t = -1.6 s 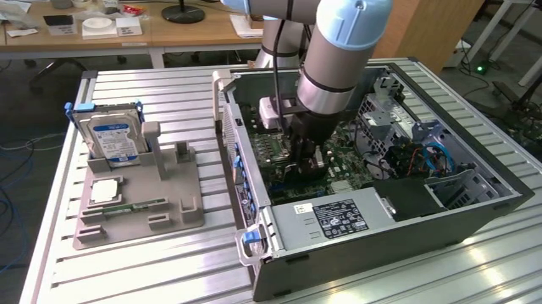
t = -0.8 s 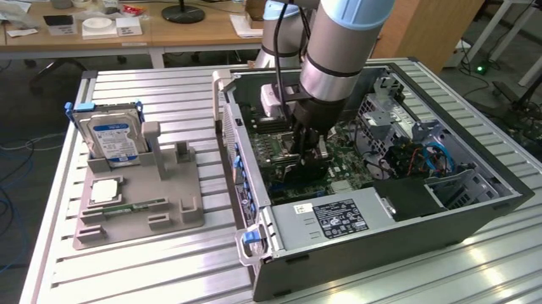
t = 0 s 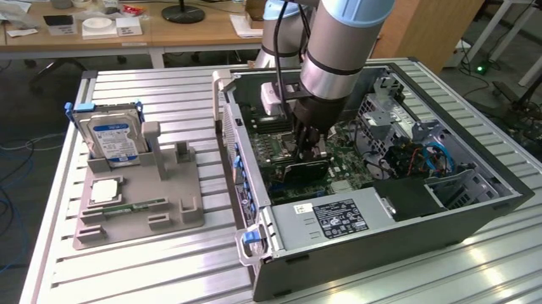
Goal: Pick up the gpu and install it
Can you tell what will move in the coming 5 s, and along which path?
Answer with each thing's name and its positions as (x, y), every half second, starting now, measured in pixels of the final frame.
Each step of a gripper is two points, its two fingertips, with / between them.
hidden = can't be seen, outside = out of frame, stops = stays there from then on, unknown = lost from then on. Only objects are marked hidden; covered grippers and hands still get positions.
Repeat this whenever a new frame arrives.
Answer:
gripper: (297, 157)/(299, 163) (298, 160)/(298, 160) (298, 160)/(298, 160) (298, 160)/(298, 160) (298, 160)/(298, 160) (295, 161)/(295, 161) (293, 162)/(293, 162) (291, 162)/(291, 162) stops

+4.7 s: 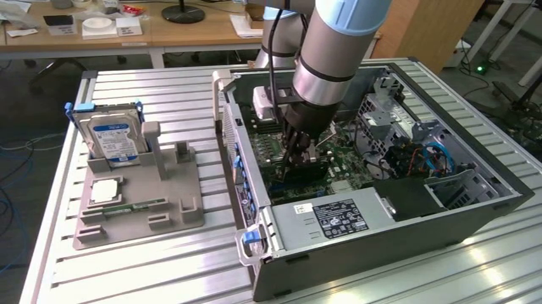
gripper: (288, 165)/(288, 165) (288, 165)/(288, 165) (288, 165)/(288, 165) (289, 159)/(289, 159) (290, 154)/(290, 154) (286, 154)/(286, 154) (279, 154)/(279, 154) (276, 153)/(276, 153) (272, 153)/(272, 153) (267, 154)/(267, 154) (262, 156)/(262, 156)

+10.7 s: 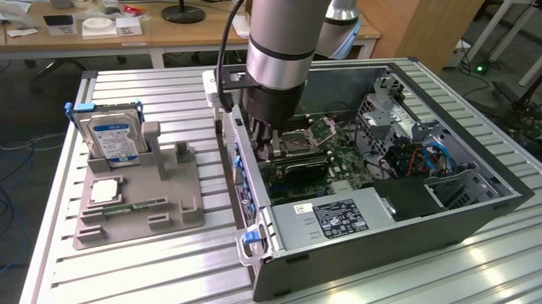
gripper: (258, 160)/(258, 160) (257, 160)/(258, 160) (257, 161)/(257, 161) (258, 161)/(258, 161) (264, 159)/(264, 159) (271, 159)/(271, 159) (271, 160)/(271, 160) (273, 163)/(273, 163) (279, 164)/(279, 164) stops

